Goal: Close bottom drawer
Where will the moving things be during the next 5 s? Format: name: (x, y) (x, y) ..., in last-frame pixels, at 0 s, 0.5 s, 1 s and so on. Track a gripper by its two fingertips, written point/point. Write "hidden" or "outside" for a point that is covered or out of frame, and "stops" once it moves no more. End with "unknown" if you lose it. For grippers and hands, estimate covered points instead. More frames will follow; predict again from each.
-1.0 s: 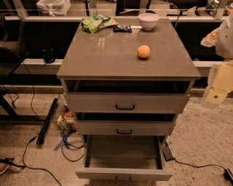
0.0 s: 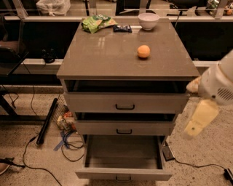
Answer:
robot gripper: (187, 138)/(185, 128) (164, 160)/(162, 154) (162, 162)/(160, 155) (155, 172)/(154, 166) (149, 179)/(148, 174) (148, 179)/(147, 174) (147, 182)/(146, 177) (147, 184)/(147, 181) (147, 185)/(147, 185) (146, 185)/(146, 185) (143, 185)/(143, 183)

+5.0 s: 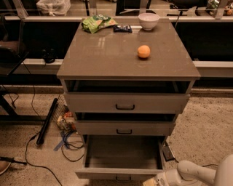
grey drawer with black handle: (124, 158) (124, 154) (124, 151) (124, 149) (124, 149) (124, 146) (124, 144) (124, 141) (123, 139) stops
robot gripper: (143, 185)/(143, 183) (139, 179)/(139, 176) (140, 175)/(140, 172) (141, 171)/(141, 168) (141, 171)/(141, 168) (144, 166)/(145, 162) (146, 163)/(146, 160) (145, 157)/(146, 154) (141, 151)/(142, 148) (144, 151)/(145, 148) (150, 154)/(150, 151)

